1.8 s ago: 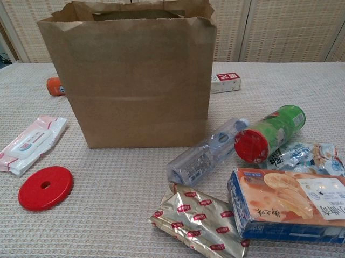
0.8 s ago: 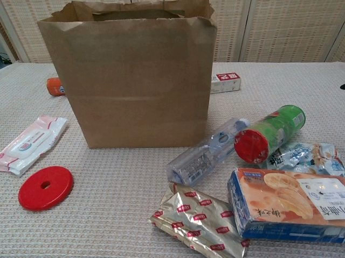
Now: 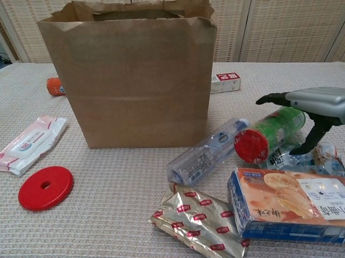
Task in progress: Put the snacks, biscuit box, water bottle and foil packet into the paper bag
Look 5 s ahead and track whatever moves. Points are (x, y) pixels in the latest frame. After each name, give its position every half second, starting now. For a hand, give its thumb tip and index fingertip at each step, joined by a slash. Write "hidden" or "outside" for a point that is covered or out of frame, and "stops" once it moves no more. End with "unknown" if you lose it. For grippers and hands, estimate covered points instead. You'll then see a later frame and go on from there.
green chip can with red lid: (270, 134) (264, 130) (289, 90) hidden hidden (147, 3) (148, 6) hidden hidden hidden hidden
clear plastic water bottle: (206, 153) (200, 148) stops
brown paper bag: (135, 74) (132, 73) (134, 73) (134, 73) (134, 73) (134, 73) (142, 74) (137, 70) stops
five-fingered robot hand: (290, 153)/(257, 103) (260, 148)/(246, 116) (279, 112)/(271, 70) outside outside (116, 12)/(125, 0) (129, 25)/(132, 0) outside (327, 97)/(299, 40) (335, 142)/(299, 86) (327, 172)/(292, 119)

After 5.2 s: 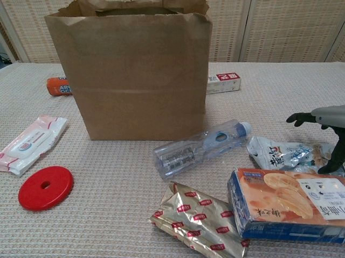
light blue snack bag: (296, 157) (300, 157) (315, 129) (320, 35) hidden (180, 1) (172, 2) (165, 4) (189, 6) hidden hidden
five-fingered robot hand: (319, 172)/(287, 121) (300, 175)/(282, 147) (312, 134)/(305, 110) (314, 41)/(318, 8) outside outside outside (160, 6)/(154, 0) outside (187, 3)/(181, 0) outside

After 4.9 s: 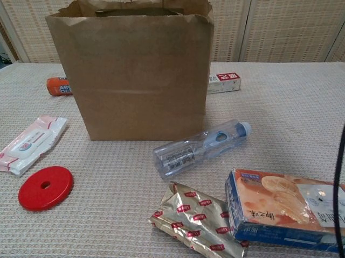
orange and blue biscuit box: (291, 210) (291, 210) (291, 210) (291, 210) (291, 210) (293, 212) (293, 217) (292, 190) (295, 49) hidden (178, 2)
five-fingered robot hand: outside (318, 77)/(291, 20) (344, 180)/(280, 115) (344, 237)/(258, 168) (334, 241)/(254, 170) (327, 242)/(256, 170) (321, 247)/(253, 174) (304, 211)/(260, 149) (289, 51)/(268, 29) outside outside

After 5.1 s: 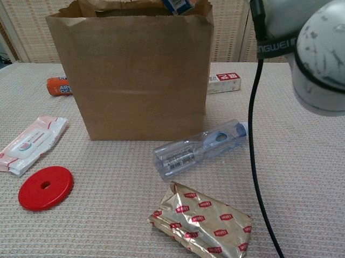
orange and blue biscuit box: (178, 2) (163, 2) hidden hidden hidden hidden hidden hidden hidden hidden hidden
clear plastic water bottle: (201, 149) (201, 149) (201, 149) (201, 149) (201, 149) (201, 149) (201, 149) (200, 149) (207, 160) (211, 155) (207, 61)
five-fingered robot hand: outside (148, 9)/(148, 0) outside (292, 30)/(272, 0) (308, 130)/(265, 77) (252, 167)/(208, 117) (232, 168)/(188, 120) (224, 172)/(182, 128) (220, 177)/(190, 147) (220, 172)/(197, 145) (215, 91)/(200, 58)

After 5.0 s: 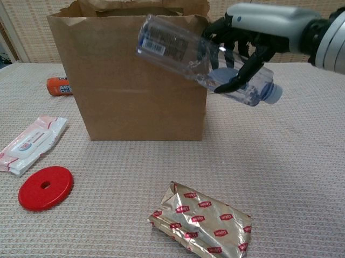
clear plastic water bottle: (207, 61) (229, 1) (198, 1) (155, 4) (113, 14) (105, 16) stops
gold Lipton foil packet: (202, 224) (202, 224) (202, 224) (202, 224) (202, 224) (202, 224) (202, 224) (202, 224) (202, 224) (198, 217) (190, 207)
five-fingered robot hand: (215, 91)/(200, 58) outside outside (133, 10)/(137, 0) outside outside (272, 74)/(226, 17) (279, 211)/(192, 150) (265, 257)/(174, 201) (252, 256)/(170, 207) (229, 236)/(163, 185)

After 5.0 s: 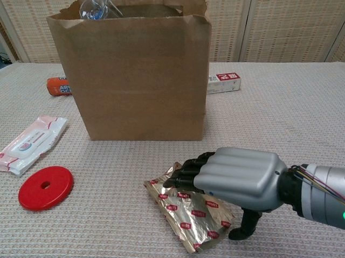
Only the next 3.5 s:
gold Lipton foil packet: (190, 207) (198, 208) (195, 161) (174, 37) (172, 12) (179, 7) hidden hidden
five-fingered robot hand: (229, 236)/(163, 185) (214, 221)/(187, 202) (211, 174)/(187, 150) (190, 47)/(170, 16) (183, 15)/(166, 4) (182, 13)/(171, 0) outside (338, 27)/(329, 0)

